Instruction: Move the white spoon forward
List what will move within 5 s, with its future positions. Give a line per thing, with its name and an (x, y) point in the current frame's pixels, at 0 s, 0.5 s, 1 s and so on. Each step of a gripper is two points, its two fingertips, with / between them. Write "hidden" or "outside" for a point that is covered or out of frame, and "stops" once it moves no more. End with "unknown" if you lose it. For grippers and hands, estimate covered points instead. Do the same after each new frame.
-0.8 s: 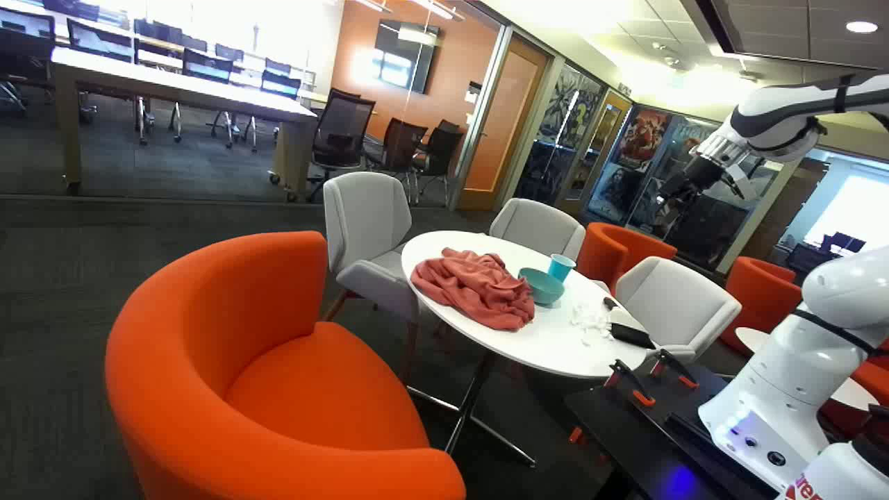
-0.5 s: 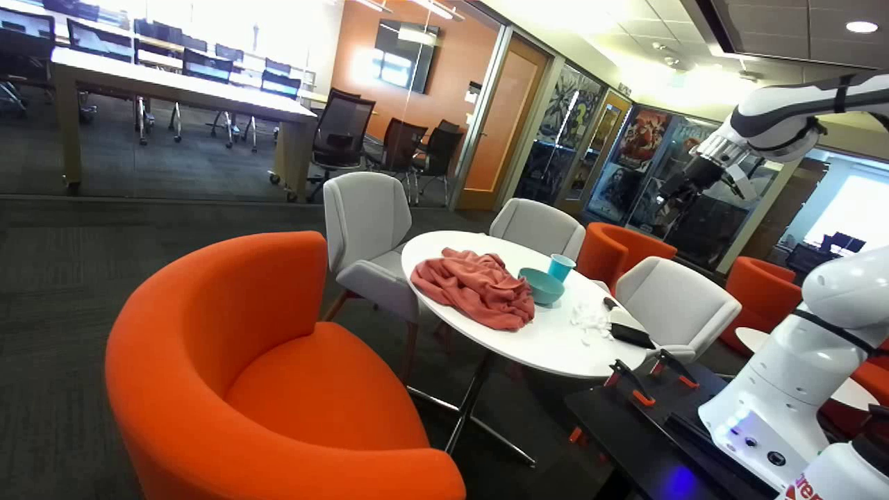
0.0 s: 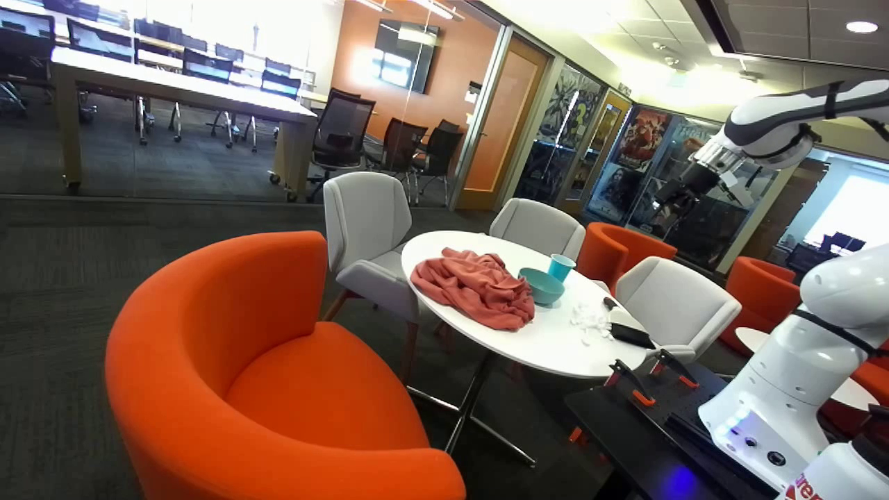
white plastic spoon: (585, 331) (585, 331) (585, 331) (585, 331) (585, 331) (585, 331) (585, 331) (585, 331) (585, 331) (585, 321) (591, 303)
gripper: (662, 226)/(649, 217) (646, 265)/(628, 254) (629, 298)/(605, 286) (621, 322)/(594, 312) (622, 322)/(595, 312) (615, 331)/(591, 323) (609, 333)/(587, 325) (597, 335)/(578, 327) (588, 334)/(585, 333) (583, 327)/(580, 325) (597, 304)/(594, 302)

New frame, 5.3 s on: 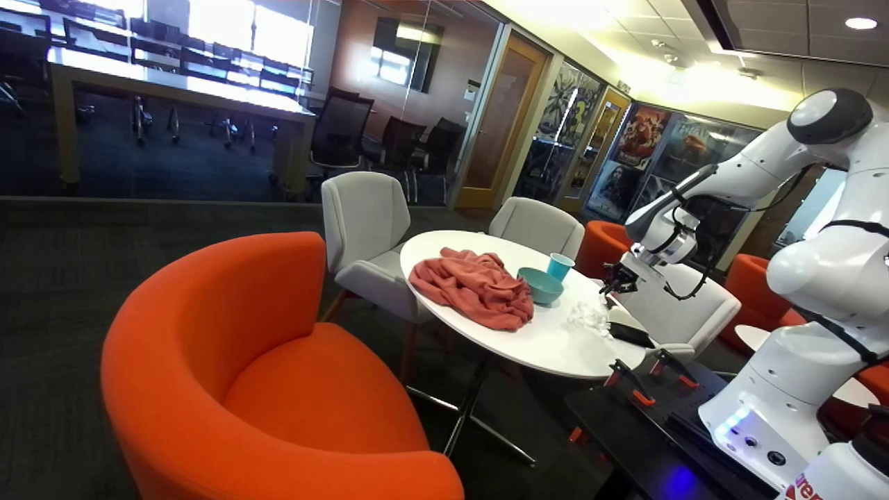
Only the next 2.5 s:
white plastic spoon: (600, 293) (595, 290) (581, 278) (574, 272) (576, 281) (576, 287)
gripper: (604, 295)/(601, 294) (600, 292)/(598, 291) (591, 275)/(590, 274) (596, 263)/(595, 261) (595, 271)/(591, 262) (597, 260)/(592, 242)

